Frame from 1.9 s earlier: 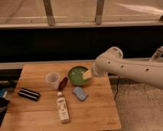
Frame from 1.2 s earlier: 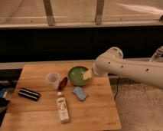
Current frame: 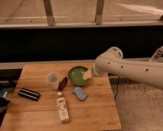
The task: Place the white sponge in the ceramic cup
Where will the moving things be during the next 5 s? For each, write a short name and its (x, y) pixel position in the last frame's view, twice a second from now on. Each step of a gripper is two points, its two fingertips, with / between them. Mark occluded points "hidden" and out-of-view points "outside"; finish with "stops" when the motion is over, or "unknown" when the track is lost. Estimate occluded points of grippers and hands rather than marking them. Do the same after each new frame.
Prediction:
robot's right gripper: (84, 78)/(101, 74) (71, 84)/(87, 75) (68, 86)/(83, 76) (68, 90)/(82, 80) (70, 94)/(84, 86) (71, 96)/(85, 88) (70, 95)/(83, 87) (69, 94)/(82, 87) (68, 93)/(81, 86) (70, 95)/(82, 88) (71, 95)/(80, 90)

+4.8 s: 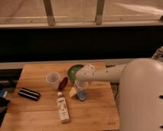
blue-grey sponge: (80, 94) (79, 93) (78, 93) (77, 87) (75, 76) (67, 69) (61, 66) (55, 66) (50, 67) (49, 70) (49, 72)
robot's right gripper: (70, 96)/(82, 89) (73, 94)/(77, 91) (74, 91)/(76, 89) (75, 84)/(77, 82) (73, 72)/(75, 71) (66, 65)/(69, 64) (59, 63)/(61, 61) (52, 63)/(54, 61) (48, 65)/(50, 63) (45, 67)/(47, 66) (46, 70)/(48, 68)

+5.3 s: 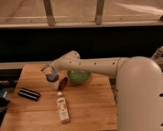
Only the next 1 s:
robot's right gripper: (47, 70)/(49, 69) (45, 72)/(50, 68) (42, 74)/(54, 65)

